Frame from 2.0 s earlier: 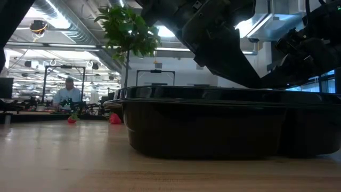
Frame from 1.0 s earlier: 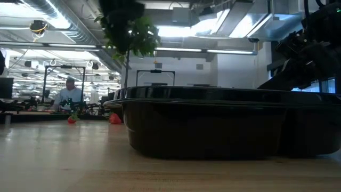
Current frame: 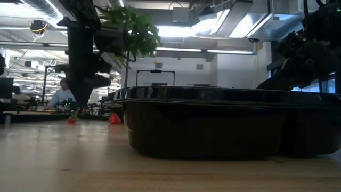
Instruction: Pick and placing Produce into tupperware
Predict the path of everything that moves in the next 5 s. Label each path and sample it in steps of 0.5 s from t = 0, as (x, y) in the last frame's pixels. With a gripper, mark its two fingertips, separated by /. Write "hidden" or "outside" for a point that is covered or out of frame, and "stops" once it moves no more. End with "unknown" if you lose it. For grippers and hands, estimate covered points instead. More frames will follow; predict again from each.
red strawberry: (72, 119) (72, 119) (72, 119) (81, 111) (122, 79) (188, 27) (215, 55) hidden hidden hidden hidden
robot's left gripper: (81, 102)/(85, 105) (75, 112)/(79, 115) (77, 113)/(77, 113) (74, 118)/(74, 118) (128, 43)/(128, 43) outside (201, 42)/(201, 42) (194, 98)/(194, 98) stops

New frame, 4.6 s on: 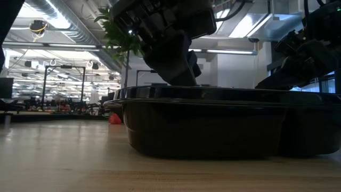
robot's left gripper: (196, 100)/(196, 100) (197, 93)/(197, 93) (194, 97)/(190, 89) (145, 72)/(141, 69) (140, 56)/(141, 53) (120, 88)/(125, 86) (106, 102)/(112, 100) (95, 109)/(102, 108) (101, 110)/(108, 108) (101, 112)/(108, 109) (100, 115)/(107, 112)

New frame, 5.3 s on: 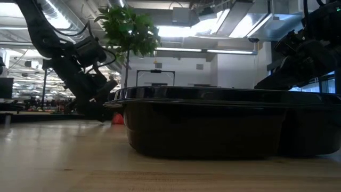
red strawberry: (118, 119) (119, 118) (120, 118) (121, 117) (144, 78) (163, 12) (167, 37) (172, 63) hidden hidden hidden
robot's left gripper: (105, 121)/(111, 119) (107, 121)/(113, 119) (110, 120)/(110, 120) (115, 117)/(115, 117) (138, 81)/(138, 81) (156, 17)/(156, 17) (171, 23)/(171, 23) (163, 54)/(163, 54) (170, 95)/(170, 95) (172, 99)/(172, 100) (171, 100)/(171, 100)

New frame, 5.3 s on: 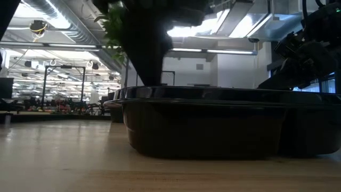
robot's left gripper: (156, 93)/(153, 93) (162, 8)/(163, 5) (128, 35)/(129, 33) (107, 54)/(108, 52) (98, 56)/(99, 54) (90, 56)/(92, 54) (89, 60)/(91, 59) stops
robot's right gripper: (258, 92)/(255, 95) (254, 82)/(251, 85) (242, 72)/(242, 74) (241, 76)/(243, 78) (247, 71)/(249, 73) (257, 64)/(258, 67) (261, 63)/(262, 66) (260, 65)/(261, 67) stops

